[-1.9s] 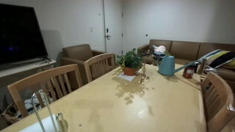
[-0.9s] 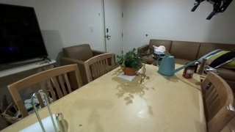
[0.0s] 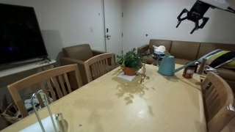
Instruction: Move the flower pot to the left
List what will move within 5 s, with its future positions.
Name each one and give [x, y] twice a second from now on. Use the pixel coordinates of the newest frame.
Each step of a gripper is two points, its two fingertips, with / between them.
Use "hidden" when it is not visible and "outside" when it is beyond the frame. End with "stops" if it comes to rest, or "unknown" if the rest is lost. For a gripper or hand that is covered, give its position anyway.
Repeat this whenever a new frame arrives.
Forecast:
gripper: [190, 33]/[177, 28] [188, 38]/[175, 33] [180, 48]/[169, 44] [173, 52]/[162, 48] [173, 53]/[162, 49] [164, 60]/[154, 56] [157, 61]/[147, 58] [154, 62]/[144, 59] [154, 63]/[144, 60] [153, 64]/[143, 61] [150, 66]/[141, 62]

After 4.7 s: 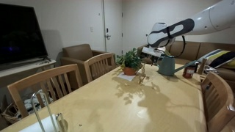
gripper: [151, 65]/[142, 62] [150, 66]/[141, 63] [149, 67]/[140, 64] [150, 68]/[141, 65] [149, 68]/[141, 66] [145, 67]/[142, 66] [143, 66]/[143, 66] [142, 64]/[142, 64] [140, 62]/[140, 62] [140, 62]/[140, 62] [140, 65]/[140, 64]

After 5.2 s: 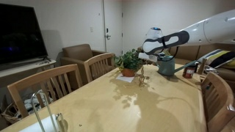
terracotta pot with green plant: [128, 64] [126, 65] [124, 66] [124, 66] [125, 66] [125, 66] [125, 66] [125, 67] [126, 68] [126, 70] [125, 71]
white paper napkin: [126, 77] [123, 79] [121, 79] [121, 80] [122, 80] [123, 81] [123, 81] [123, 82] [124, 84] [124, 86] [124, 89]
gripper: [140, 67]/[140, 66] [138, 67]/[138, 67] [136, 68]/[136, 68] [136, 68]/[136, 68] [138, 69]/[137, 69] [138, 69]/[137, 69] [138, 69]/[137, 69] [137, 69]/[137, 69] [138, 70]/[138, 70] [138, 72]/[138, 72] [137, 74]/[137, 74]

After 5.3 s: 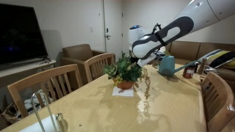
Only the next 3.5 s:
gripper: [137, 74]/[137, 75] [140, 75]/[137, 77] [145, 74]/[137, 76] [143, 69]/[135, 70] [145, 63]/[137, 63] [157, 60]/[148, 59] [162, 62]/[152, 64] [162, 60]/[152, 63]

